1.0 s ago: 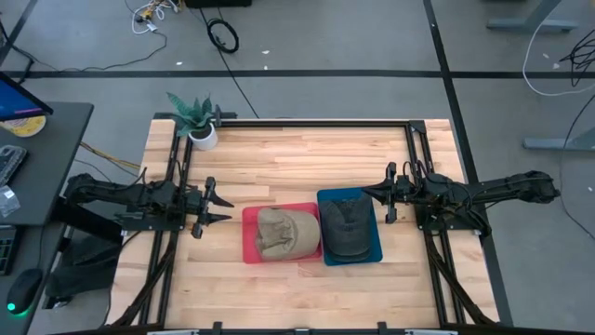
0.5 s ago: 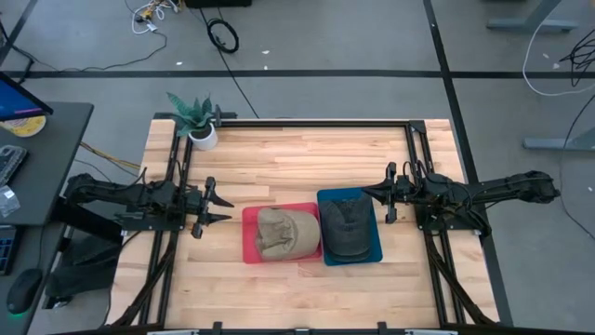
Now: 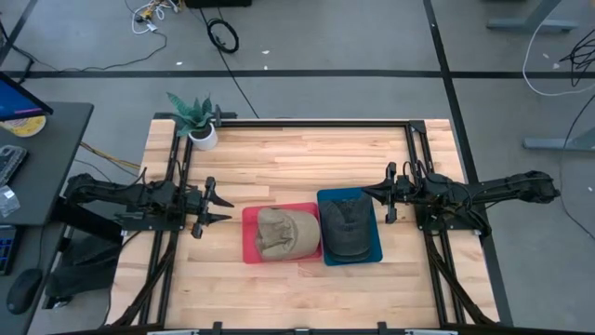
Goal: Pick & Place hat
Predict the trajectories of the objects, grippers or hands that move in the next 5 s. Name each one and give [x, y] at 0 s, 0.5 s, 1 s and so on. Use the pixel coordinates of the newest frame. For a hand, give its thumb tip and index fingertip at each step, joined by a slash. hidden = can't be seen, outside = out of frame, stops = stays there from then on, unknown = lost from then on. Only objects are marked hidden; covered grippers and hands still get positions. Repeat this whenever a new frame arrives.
human hand: outside outside outside outside outside outside [0, 282]/[12, 275] [1, 281]/[20, 269] [1, 280]/[21, 266] [0, 279]/[15, 267] [0, 279]/[12, 268]

